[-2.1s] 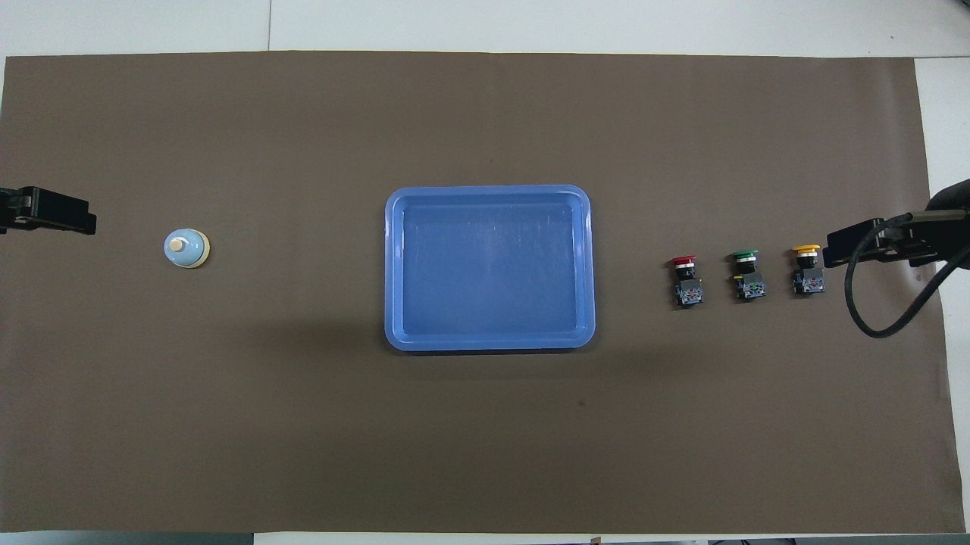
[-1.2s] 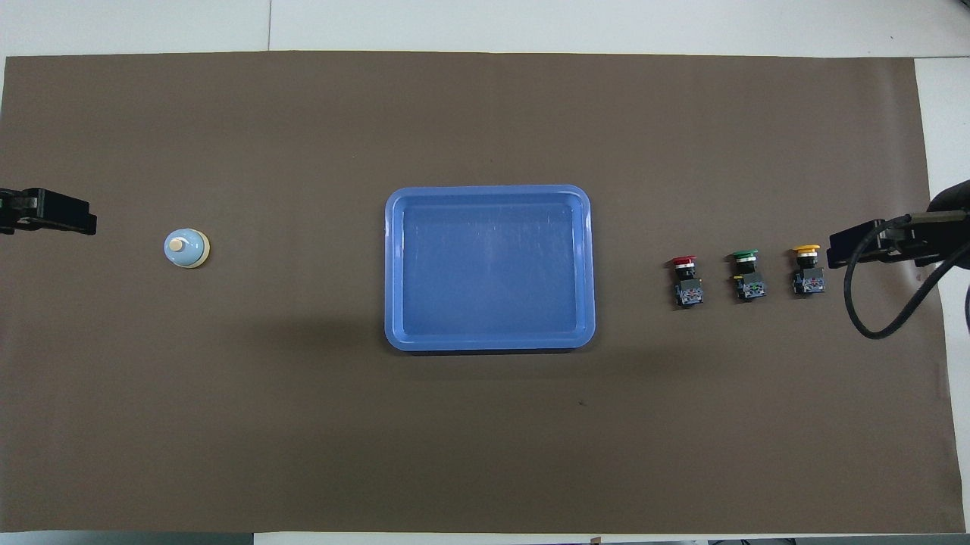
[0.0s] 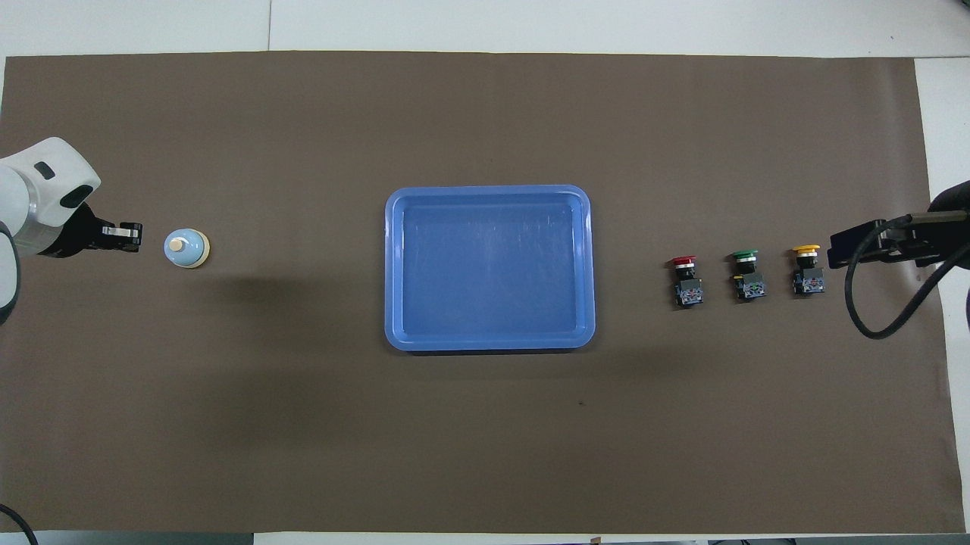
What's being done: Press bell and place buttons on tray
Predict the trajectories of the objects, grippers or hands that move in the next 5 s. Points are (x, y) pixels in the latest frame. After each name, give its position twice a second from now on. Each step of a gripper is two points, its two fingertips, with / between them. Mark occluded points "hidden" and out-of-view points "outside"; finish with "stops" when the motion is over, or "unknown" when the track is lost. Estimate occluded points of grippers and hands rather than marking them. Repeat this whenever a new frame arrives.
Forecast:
robot's left gripper: (130, 243)/(130, 243) (147, 243)/(147, 243) (162, 238)/(162, 238) (172, 241)/(172, 241) (167, 243)/(167, 243) (115, 243)/(60, 242) (100, 271)/(22, 268) (108, 272)/(31, 268) (113, 271)/(35, 266) (115, 270)/(37, 264) (112, 262)/(32, 260)
robot's right gripper: (919, 255)/(837, 257) (919, 255)/(837, 257) (919, 255)/(837, 257) (919, 255)/(837, 257) (919, 255)/(837, 257) (919, 255)/(837, 257) (919, 255)/(837, 257) (922, 255)/(840, 257) (932, 258)/(850, 257) (910, 242)/(838, 243) (855, 255)/(796, 256)

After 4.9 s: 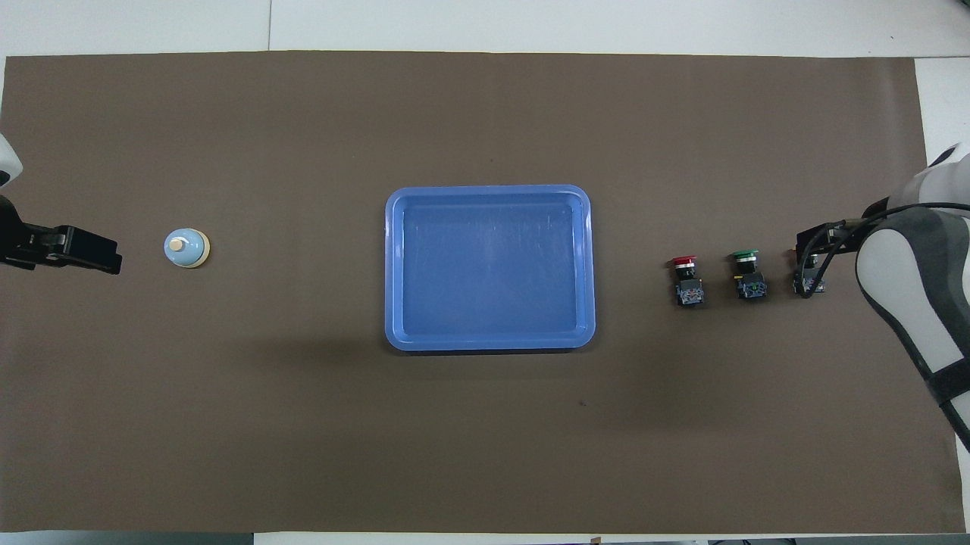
yellow push button: (808, 271) (808, 271) (808, 271) (808, 271) (809, 269) (735, 229) hidden hidden hidden hidden (555, 276)
robot's right gripper: (862, 249)/(802, 250) (847, 273)/(790, 274) (852, 278)/(797, 277) (840, 275)/(789, 274) (816, 270)/(793, 272) (739, 240)/(713, 241) (586, 275)/(561, 274) (568, 272)/(545, 270) (568, 279)/(545, 278) (611, 263)/(555, 260) (754, 231)/(699, 235)

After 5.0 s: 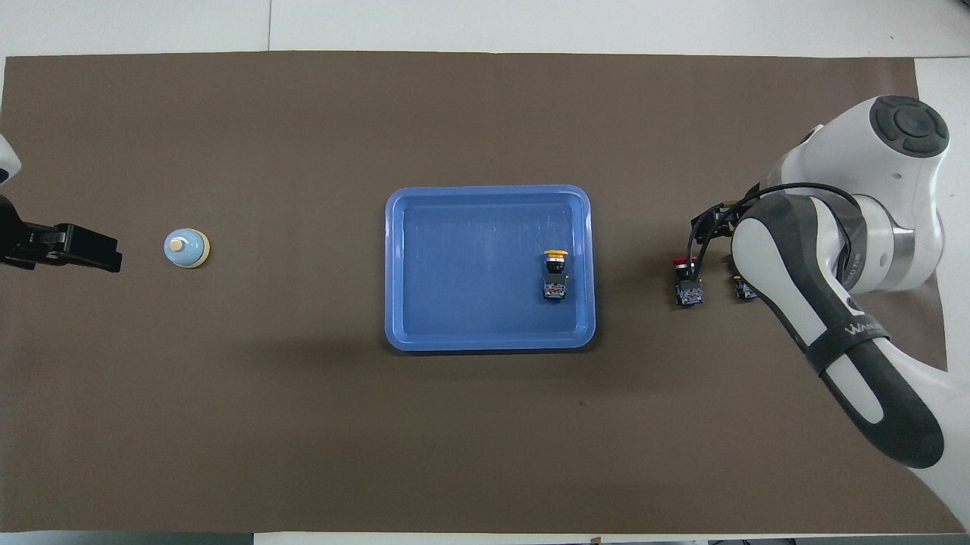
green push button: (747, 276) hidden (748, 275) (750, 274) (744, 268) (738, 263) hidden hidden hidden (509, 276) (509, 276)
robot's right gripper: (752, 231)/(696, 234) (758, 266)/(706, 274) (777, 272)/(725, 278) (777, 274)/(727, 278) (755, 272)/(732, 274) (673, 244)/(648, 248) (538, 269)/(513, 270) (517, 272)/(494, 273) (531, 272)/(486, 273) (636, 218)/(576, 218) (719, 251)/(662, 252)

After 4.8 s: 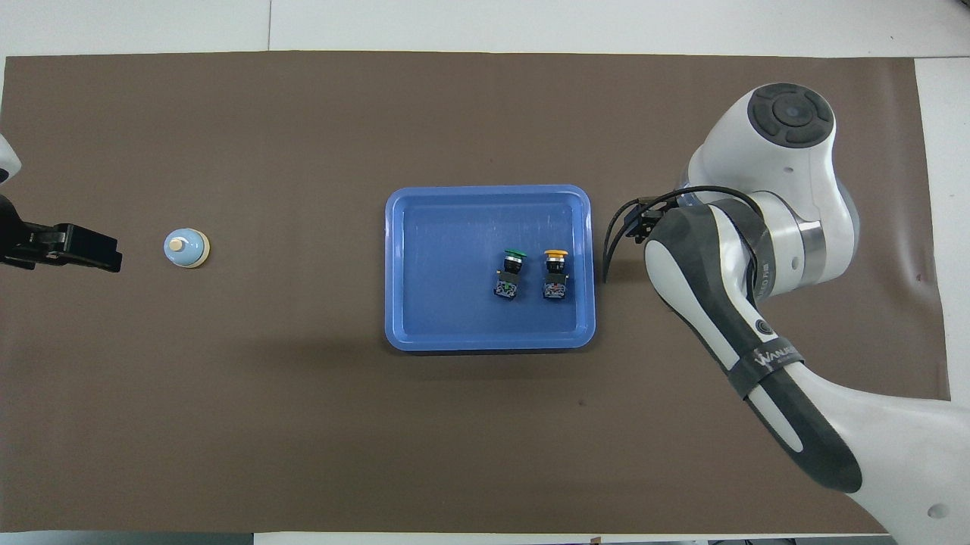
red push button: hidden (687, 282) (686, 282) (685, 281) (684, 280) hidden hidden hidden hidden hidden (464, 283)
robot's right gripper: (696, 232)/(637, 234) (721, 265)/(666, 266) (715, 277)/(662, 278) (708, 285)/(665, 286) (687, 268)/(663, 269) (583, 256)/(558, 254) (494, 279)/(469, 275) (477, 291)/(453, 287) (474, 288)/(450, 283) (491, 289)/(440, 279) (562, 246)/(500, 238)

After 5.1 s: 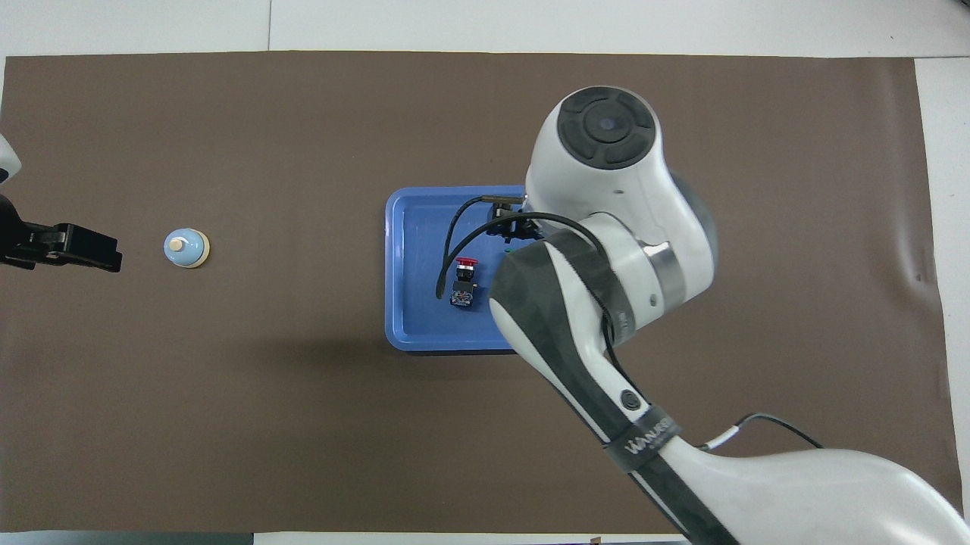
robot's left gripper: (111, 261)/(31, 260) (111, 261)/(31, 260) (111, 261)/(31, 260) (111, 261)/(31, 260) (112, 261)/(34, 261) (98, 255)/(79, 257) (140, 245)/(140, 245) (161, 237)/(160, 237) (172, 243)/(171, 243) (167, 241)/(158, 242) (135, 261)/(68, 266)
robot's right gripper: (599, 235)/(534, 230) (801, 222)/(724, 224) (866, 237)/(784, 240) (901, 238)/(820, 237) stops

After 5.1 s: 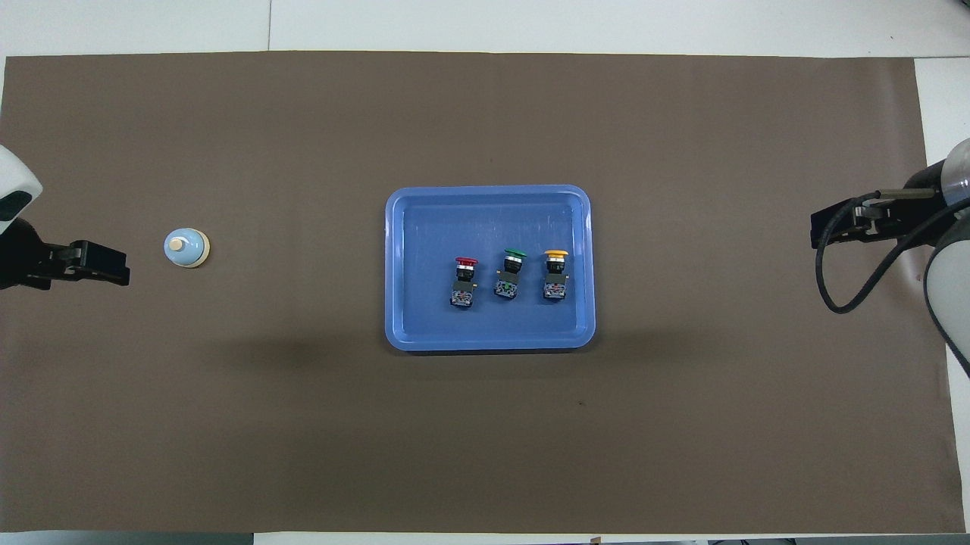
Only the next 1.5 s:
robot's left gripper: (121, 274)/(47, 280) (68, 298)/outside (69, 284)/outside (69, 280)/outside

